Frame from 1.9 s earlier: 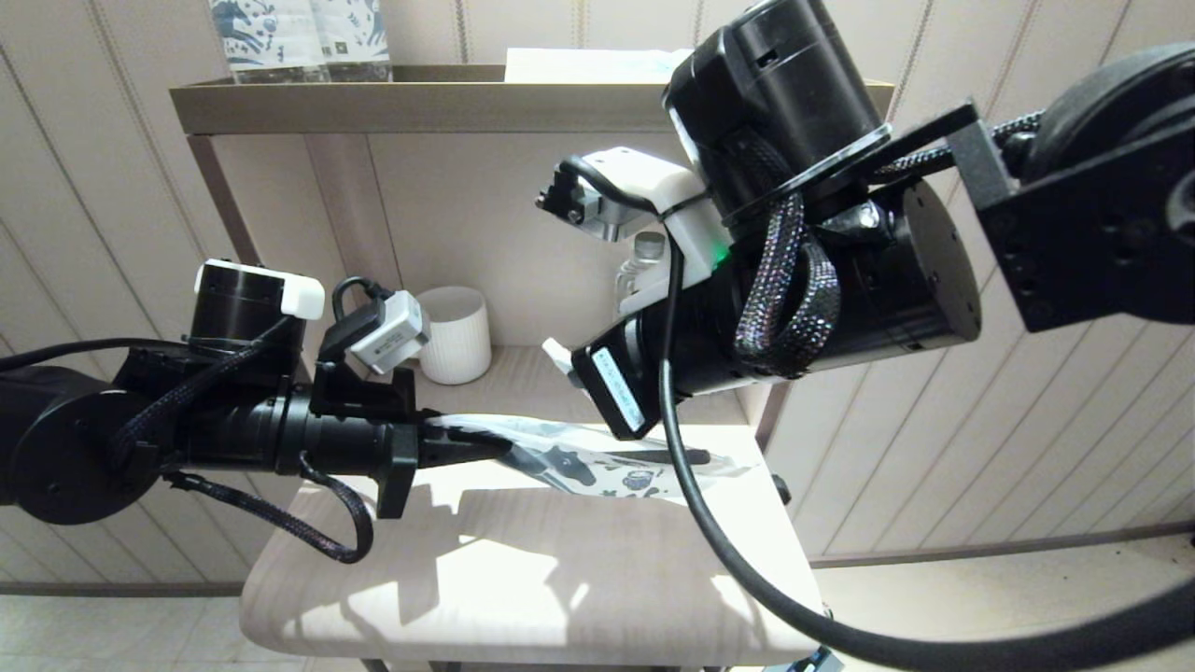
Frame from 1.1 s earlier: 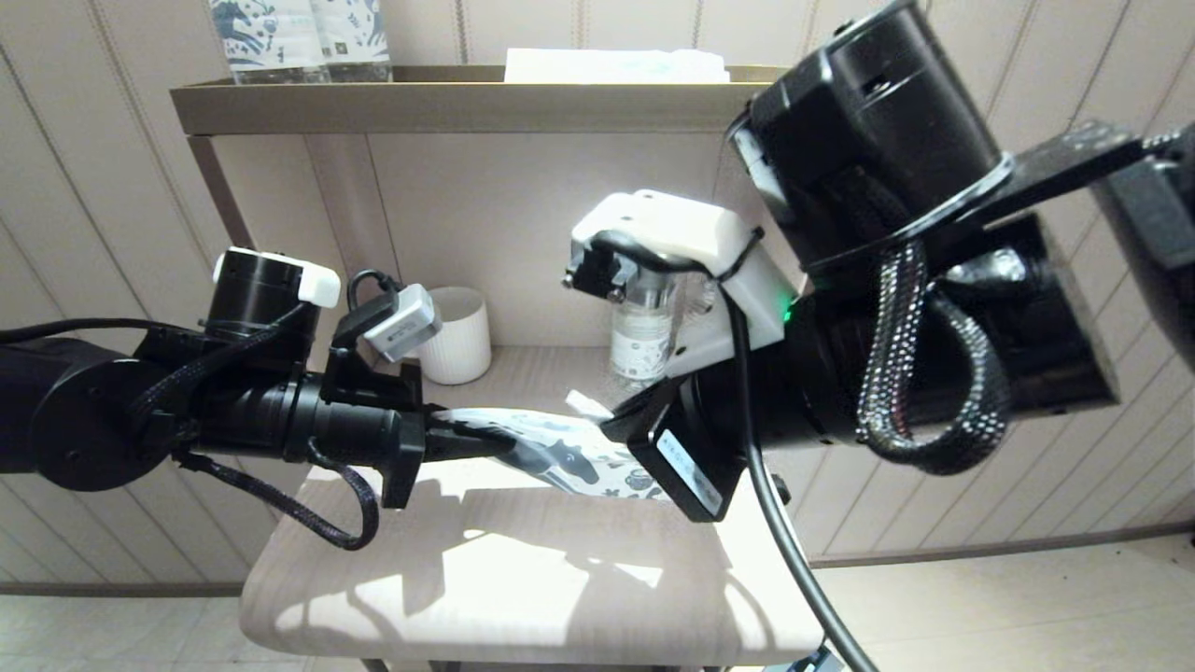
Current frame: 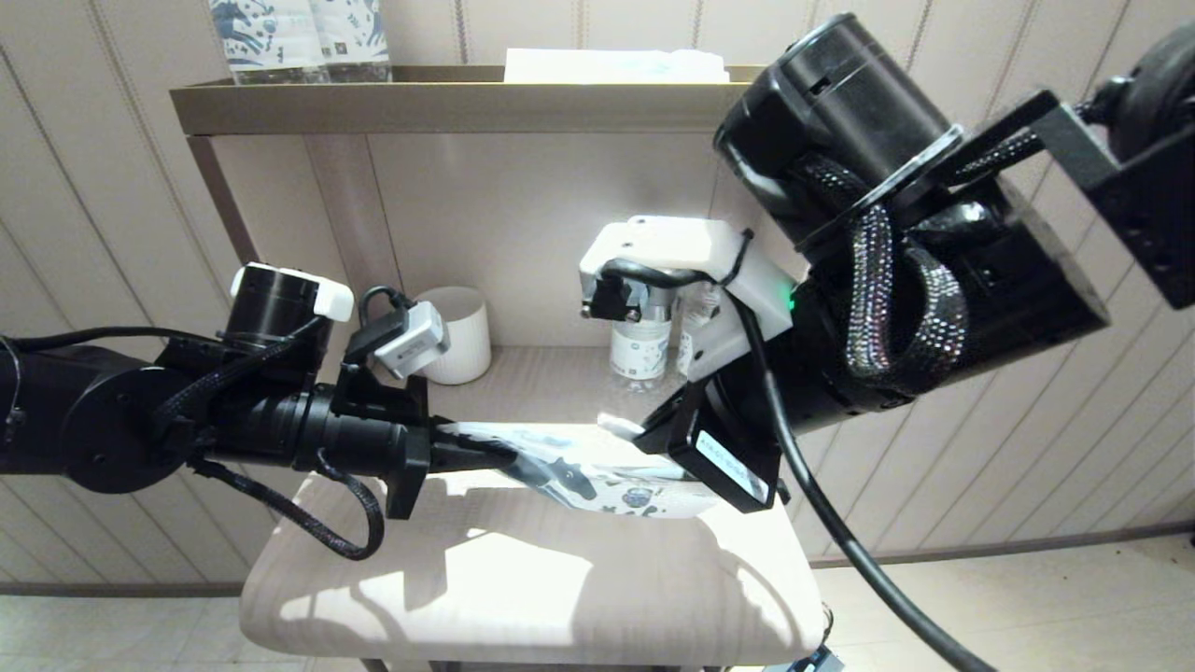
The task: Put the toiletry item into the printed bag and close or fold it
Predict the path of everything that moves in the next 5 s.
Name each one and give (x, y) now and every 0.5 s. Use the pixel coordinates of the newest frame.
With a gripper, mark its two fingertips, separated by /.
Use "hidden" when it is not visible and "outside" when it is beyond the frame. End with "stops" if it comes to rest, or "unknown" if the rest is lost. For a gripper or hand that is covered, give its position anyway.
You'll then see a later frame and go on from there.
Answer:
blue and white printed bag: (596, 469) (596, 469) (597, 470) (597, 471) (597, 472) (597, 470) (597, 457) (598, 453) (607, 476) (612, 461) (620, 434)
small white toiletry item: (625, 431) (618, 442) (612, 453) hidden hidden hidden hidden hidden hidden hidden hidden
robot's left gripper: (515, 453)/(516, 455) (517, 453)/(517, 455) (524, 462)/(524, 464) (524, 462)/(524, 464) (524, 462)/(524, 464) (524, 461)/(524, 463) (524, 462)/(525, 464) (527, 462)/(527, 464) (529, 461)/(529, 463) (532, 444)/(533, 445) (538, 433)/(539, 435)
robot's right gripper: (637, 449)/(639, 444) (618, 475)/(620, 470) (604, 478)/(606, 473) (576, 476)/(578, 471) (566, 470)/(568, 465) (563, 468)/(569, 456) (548, 499)/(583, 427) (548, 499)/(597, 398) (589, 495)/(642, 376) (769, 534)/(796, 410) (824, 550)/(832, 426)

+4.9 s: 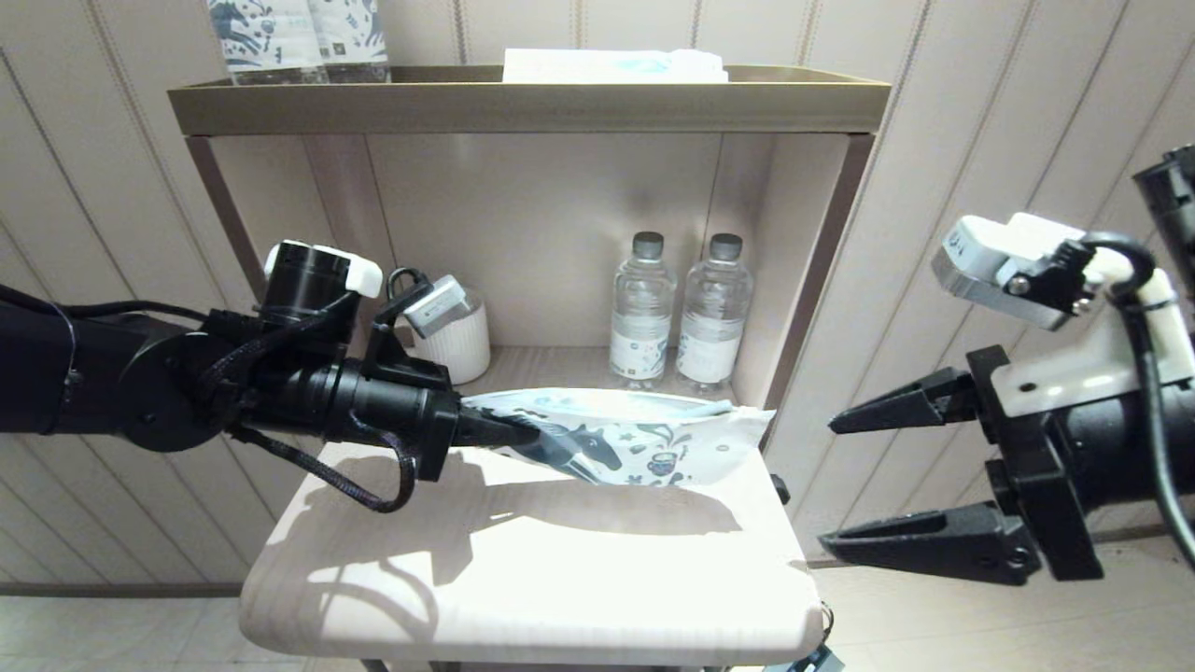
blue and white printed bag: (620, 435) (623, 430) (621, 431) (617, 432) (612, 428) (606, 424) (589, 409) (564, 415) (559, 427) stops
dark toothbrush: hidden hidden hidden hidden hidden hidden (627, 381) (596, 444) (607, 451) (620, 459) (624, 460)
robot's left gripper: (537, 432)/(538, 433) (537, 428)/(537, 430) (536, 430)/(537, 431) (536, 431)/(537, 432) (536, 430)/(536, 431) (533, 427)/(533, 429) (481, 382)/(481, 383) (480, 388)/(480, 389) (483, 395)/(484, 396) (479, 386)/(479, 387) (480, 384)/(481, 385)
robot's right gripper: (823, 550)/(834, 427) (778, 529)/(790, 423) (713, 497)/(735, 411) (686, 482)/(711, 404) (694, 458)/(702, 432) (695, 449)/(696, 446) (728, 435)/(728, 432) (734, 423)/(735, 420) (741, 427)/(742, 424) (755, 435)/(756, 432) (756, 466)/(764, 426)

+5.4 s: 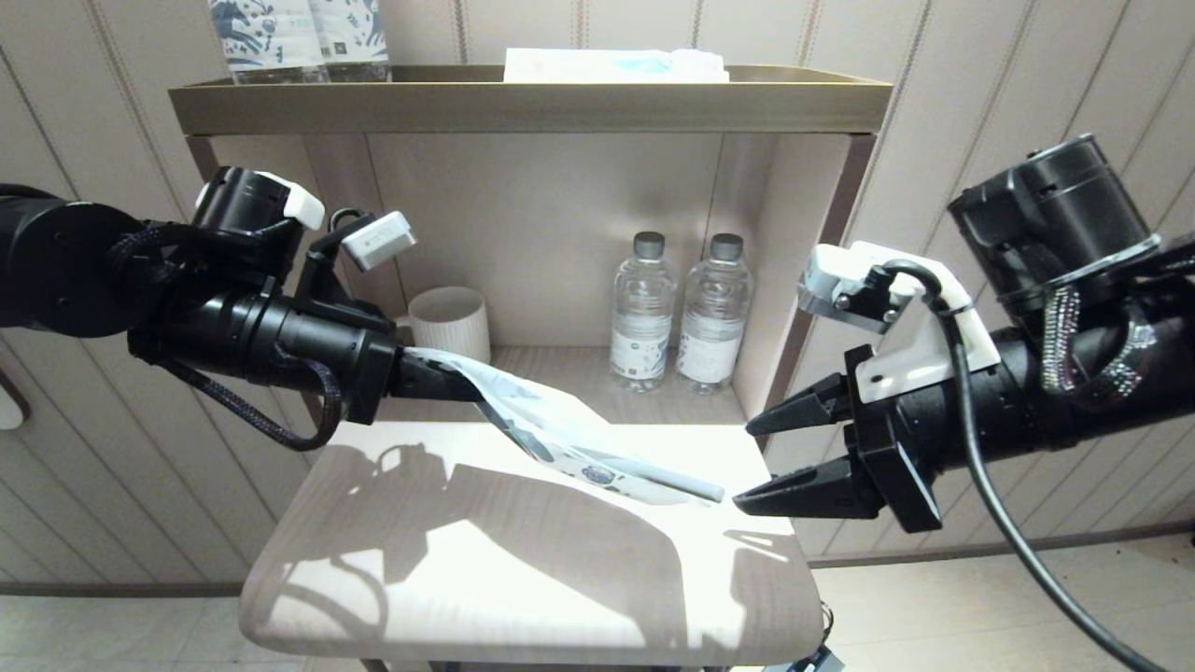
blue and white printed bag: (571, 433) (575, 437) (578, 441) (580, 445) (578, 447) (576, 447) (573, 444) (570, 441) (573, 439) (595, 441) (671, 454)
dark toothbrush: (637, 469) (644, 465) (651, 461) (656, 458) (650, 461) (645, 459) (642, 448) (639, 438) (643, 433) (673, 429) (746, 426)
robot's left gripper: (487, 390)/(488, 391) (491, 399)/(492, 400) (491, 398)/(492, 399) (492, 399)/(493, 399) (494, 401)/(494, 402) (493, 403)/(494, 404) (493, 403)/(494, 403) (494, 406)/(494, 407) (490, 406)/(503, 428) (472, 385)/(489, 416) (452, 365)/(471, 395)
robot's right gripper: (736, 509)/(749, 432) (703, 541)/(721, 442) (652, 547)/(678, 439) (639, 555)/(666, 447) (628, 560)/(655, 448) (628, 562)/(655, 452) (631, 517)/(646, 465) (636, 487)/(638, 479) (637, 488)/(640, 480) (672, 485)/(674, 478) (736, 460)/(738, 453)

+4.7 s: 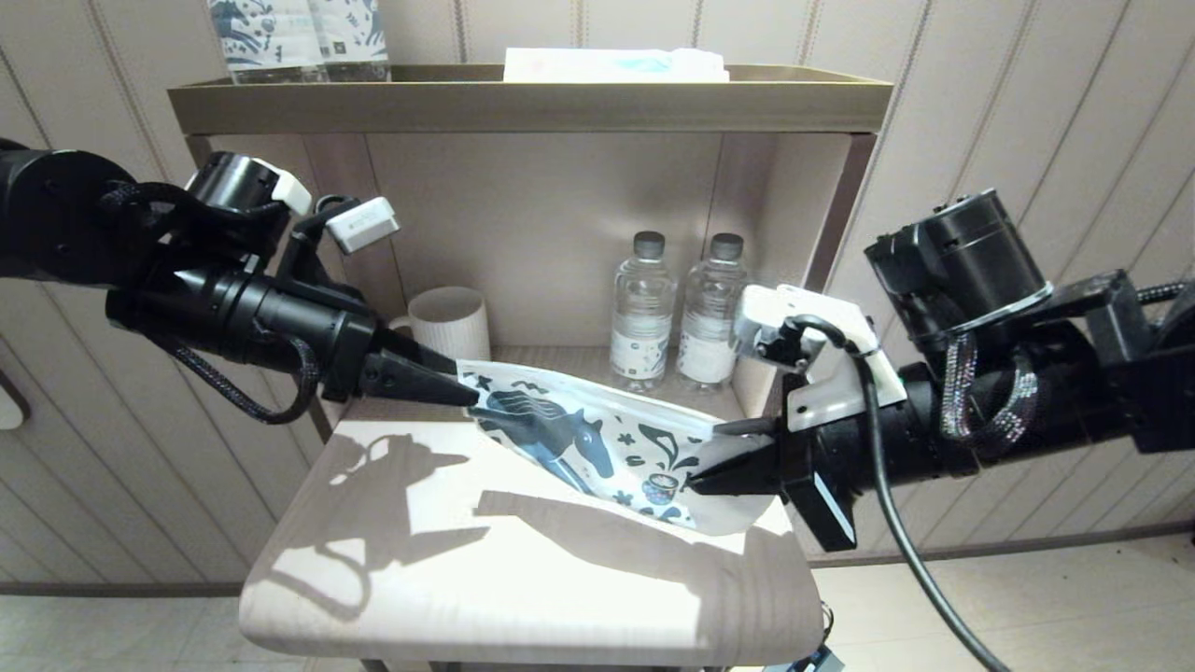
blue and white printed bag: (614, 446) (721, 460) (724, 468) (709, 477) (672, 493) (648, 505) (630, 499) (615, 498) (603, 495) (598, 487) (598, 480)
dark toothbrush: (700, 431) (786, 421) (768, 425) (737, 435) (698, 453) (672, 463) (660, 459) (643, 458) (628, 457) (622, 453) (622, 449)
robot's left gripper: (457, 368)/(475, 397) (451, 366)/(471, 397) (456, 371)/(475, 404) (481, 374)/(508, 400) (484, 336)/(521, 335) (536, 325)/(544, 320) (612, 339)/(613, 338) (641, 364)/(643, 363) (658, 364)/(660, 363) (677, 386)/(679, 385) (681, 393)/(684, 392)
robot's right gripper: (692, 486)/(694, 479) (799, 481)/(800, 473) (829, 505)/(830, 496) (781, 497)/(782, 487) (741, 509)/(743, 499) (722, 525)/(724, 514) (707, 521)/(709, 511) (692, 518)/(694, 508) (666, 517)/(669, 507) (664, 505)/(667, 495) (663, 491)/(666, 482)

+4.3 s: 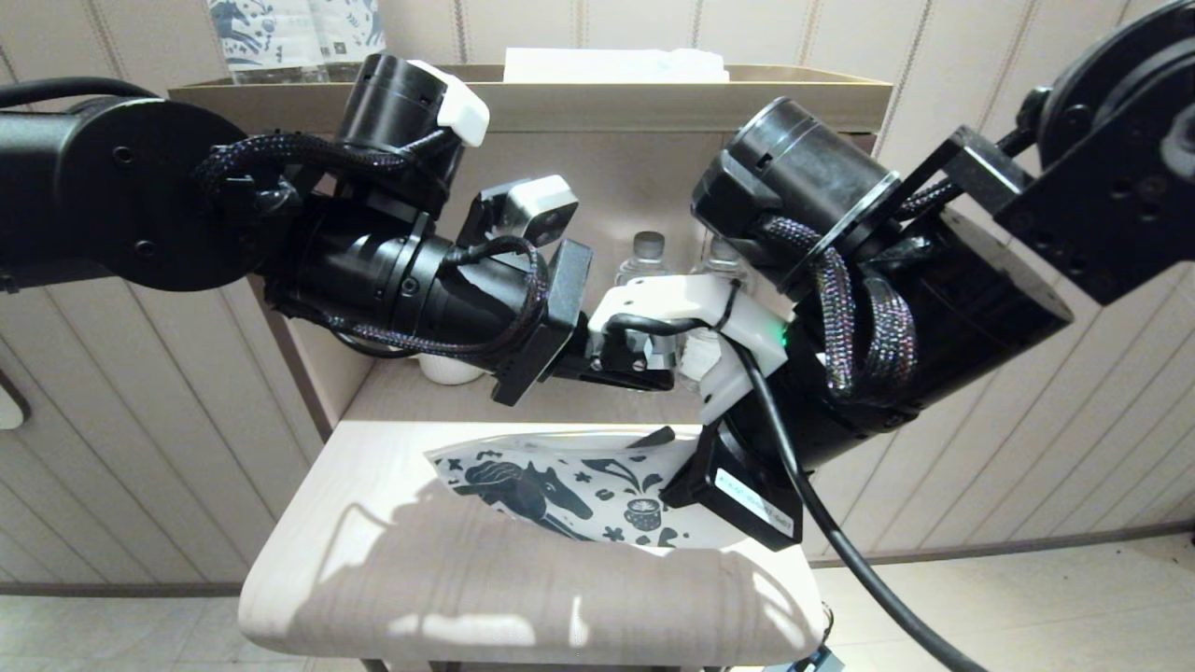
blue and white printed bag: (597, 489) (598, 482) (599, 475) (599, 468) (598, 466) (601, 462) (631, 456) (696, 452) (730, 455) (762, 458) (794, 461)
robot's left gripper: (676, 384)/(678, 383) (678, 388)/(680, 387) (691, 409)/(693, 408) (701, 429)/(703, 428) (702, 434)/(704, 433) (665, 378)/(666, 376) (613, 306)/(614, 304) (569, 290)/(570, 289) (532, 340)/(533, 339) (492, 361)/(494, 361) (503, 363)/(505, 363)
robot's right gripper: (663, 508)/(666, 499) (666, 495)/(669, 486) (664, 489)/(667, 480) (666, 474)/(669, 465) (666, 457)/(669, 449) (665, 464)/(668, 455) (678, 462)/(681, 454) (754, 461)/(757, 453) (757, 448)/(760, 441) (822, 461)/(825, 454) (841, 479)/(843, 472)

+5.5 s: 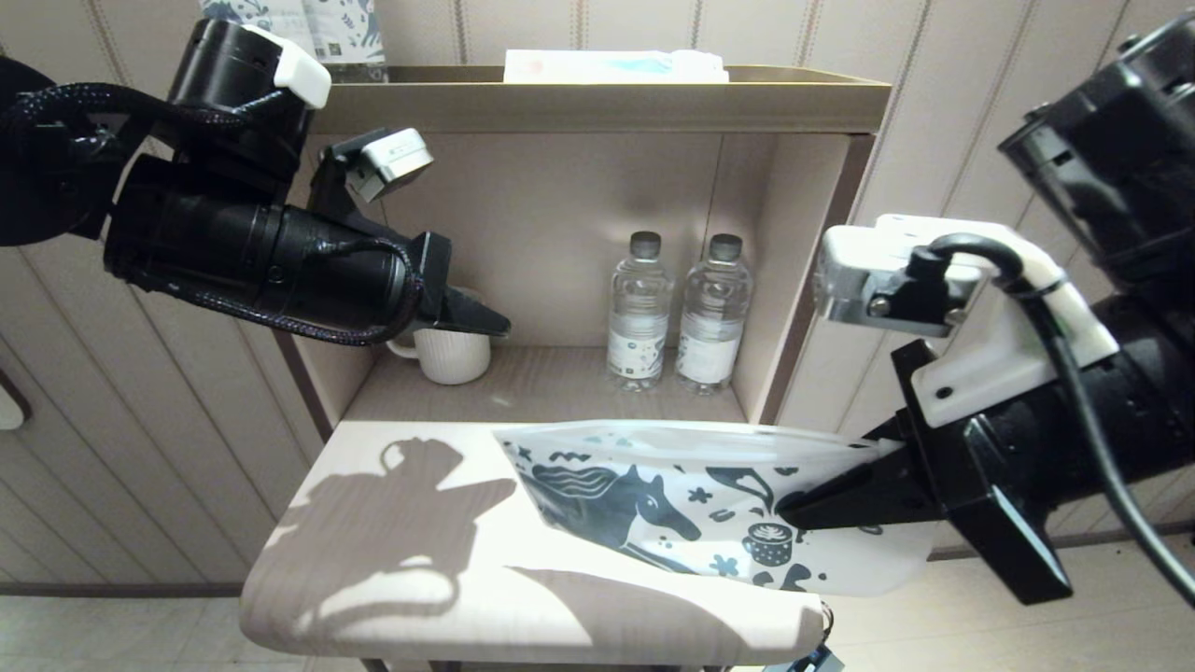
blue and white printed bag: (726, 504) (611, 487) (532, 491) (545, 481) (549, 478) (549, 475) (549, 480) stops
robot's left gripper: (507, 328)/(509, 327) (496, 330)/(498, 330) (509, 347)/(510, 348) (502, 368)/(503, 369) (492, 363)/(516, 376) (499, 410)/(519, 468) (506, 428)/(521, 505) (513, 452)/(521, 506) (517, 476)/(517, 479) stops
robot's right gripper: (784, 521)/(785, 510) (662, 493)/(663, 484) (590, 496)/(592, 489) (600, 487)/(601, 480) (601, 485)/(602, 478) (599, 482)/(600, 475) (600, 486)/(602, 479) (603, 483)/(604, 476) (602, 482)/(603, 474) (601, 482)/(603, 473) (596, 519)/(608, 445)

